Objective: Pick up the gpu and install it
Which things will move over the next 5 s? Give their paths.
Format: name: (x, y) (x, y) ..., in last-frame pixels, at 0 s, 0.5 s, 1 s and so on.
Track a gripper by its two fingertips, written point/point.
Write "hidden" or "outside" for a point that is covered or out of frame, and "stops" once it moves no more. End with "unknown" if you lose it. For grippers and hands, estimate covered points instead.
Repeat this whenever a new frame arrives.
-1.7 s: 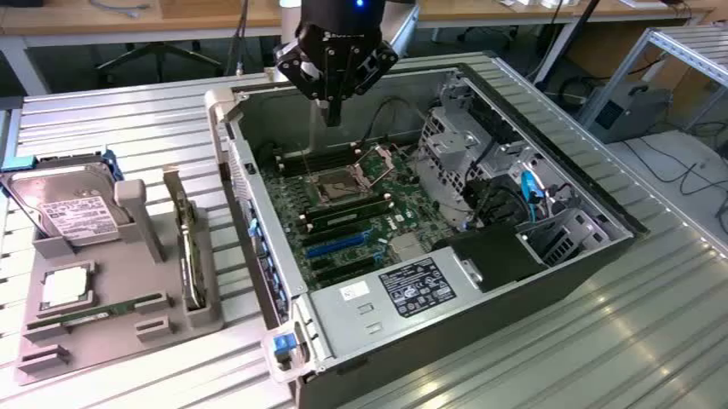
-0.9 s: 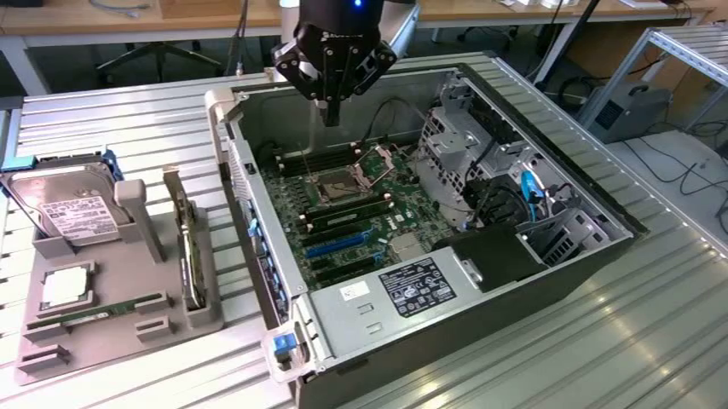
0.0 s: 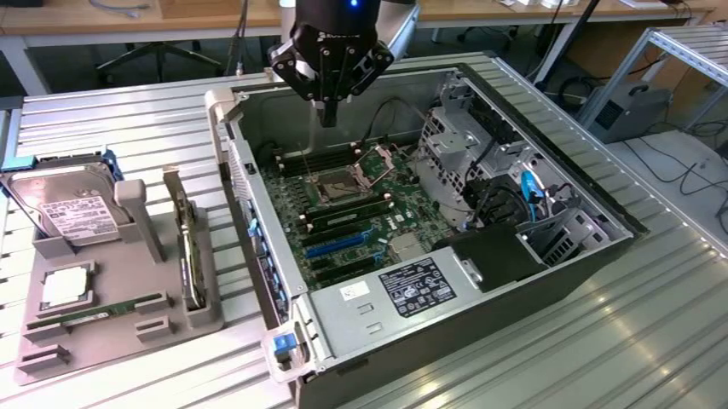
black robot gripper: (325, 126)/(331, 125) (322, 126)/(328, 126) (320, 127)/(326, 126) (318, 127)/(324, 126) (318, 127)/(323, 127) (317, 127)/(323, 127) (316, 127)/(322, 127) (314, 127)/(320, 127) (312, 128)/(317, 128) stops

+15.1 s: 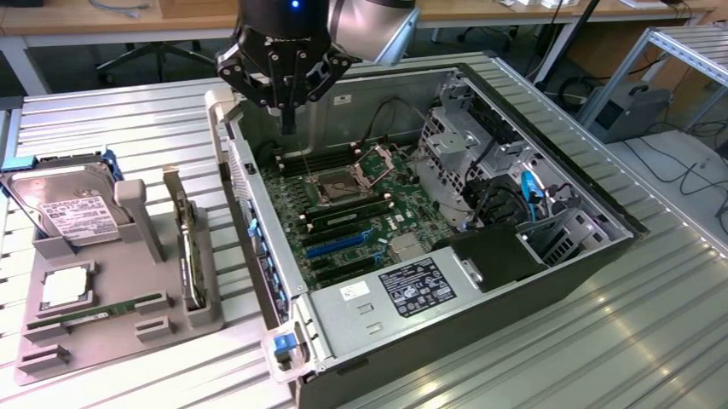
black robot gripper: (284, 133)/(291, 133) (284, 134)/(290, 133) (282, 134)/(289, 133) (280, 135)/(287, 133) (278, 135)/(285, 134) (276, 135)/(283, 134) (273, 135)/(280, 135) (272, 136)/(278, 135) (269, 136)/(276, 135) stops

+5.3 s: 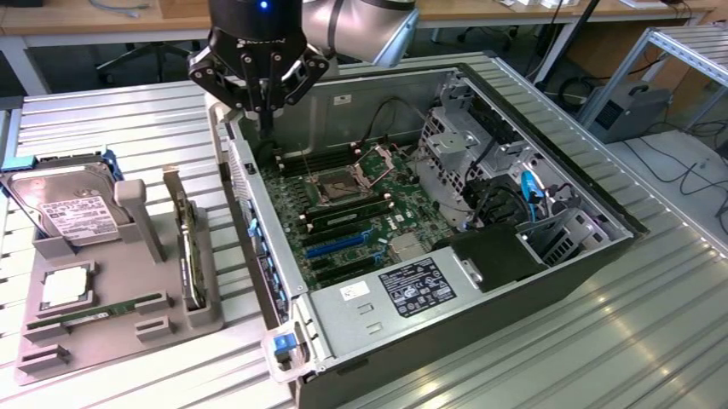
black robot gripper: (263, 137)/(270, 136) (261, 138)/(268, 137) (259, 138)/(265, 137) (257, 138)/(263, 138) (254, 139)/(261, 138) (252, 139)/(259, 139) (250, 140)/(257, 139) (247, 140)/(254, 139) (244, 141)/(251, 140) (240, 141)/(247, 141) (237, 142)/(243, 141)

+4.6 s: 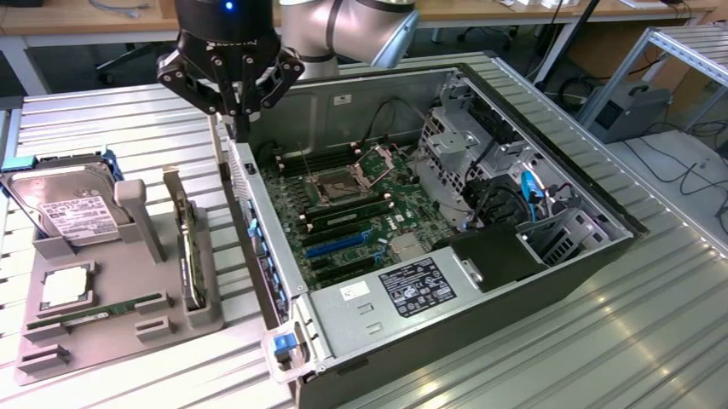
black robot gripper: (239, 142)/(246, 141) (236, 142)/(243, 142) (233, 143)/(240, 142) (230, 143)/(237, 143) (228, 143)/(234, 143) (225, 144)/(231, 143) (221, 145)/(228, 144) (217, 146)/(224, 145) (209, 147)/(216, 146) (202, 149)/(209, 148) (194, 150)/(201, 149)

